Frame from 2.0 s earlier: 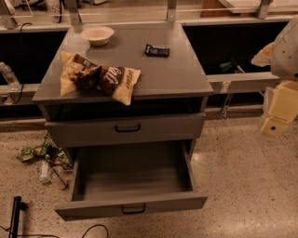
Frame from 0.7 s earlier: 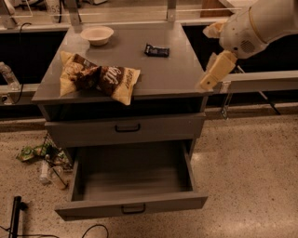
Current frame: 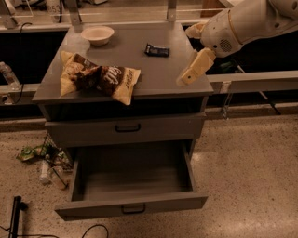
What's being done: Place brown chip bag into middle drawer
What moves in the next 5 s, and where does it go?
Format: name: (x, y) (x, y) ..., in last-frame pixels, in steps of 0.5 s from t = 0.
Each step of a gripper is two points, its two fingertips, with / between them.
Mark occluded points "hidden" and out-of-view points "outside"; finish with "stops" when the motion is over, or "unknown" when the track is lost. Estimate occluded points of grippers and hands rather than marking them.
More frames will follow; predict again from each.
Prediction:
robot gripper with yellow fingers: (179, 84)/(186, 32) (147, 81)/(158, 33) (123, 80)/(135, 36) (106, 88)/(119, 51) (100, 92)/(112, 62) (103, 91)/(112, 68) (108, 92)/(114, 73) (108, 90)/(111, 80) (108, 90)/(111, 80) (108, 90)/(111, 80) (106, 88)/(109, 78)

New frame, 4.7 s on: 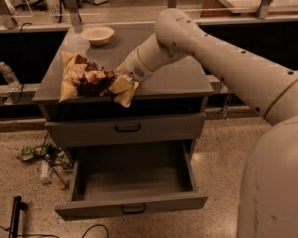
brown chip bag: (97, 81) (95, 80) (92, 78) (89, 78) (90, 83) (94, 100) (103, 124) (111, 141) (118, 159) (125, 175) (128, 178)
robot gripper with yellow fingers: (108, 90)/(111, 80) (105, 87)/(109, 76) (103, 83)/(107, 73) (102, 82)/(105, 71) (102, 87)/(106, 76) (107, 103)/(110, 92) (115, 126)/(119, 115) (122, 142)/(125, 132) (130, 160)/(132, 150) (137, 175)/(139, 165) (139, 176)/(140, 167)

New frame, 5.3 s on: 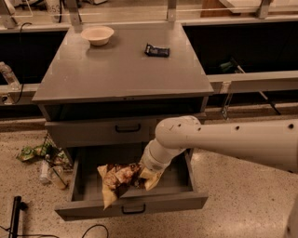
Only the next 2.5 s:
brown chip bag: (129, 179) (131, 179) (133, 178) (137, 178) (142, 178) (145, 178)
robot gripper with yellow fingers: (139, 177)/(140, 168) (141, 177)/(141, 168) (142, 176)/(142, 167) (148, 184)/(151, 161) (155, 192)/(159, 154) (159, 198)/(164, 150)

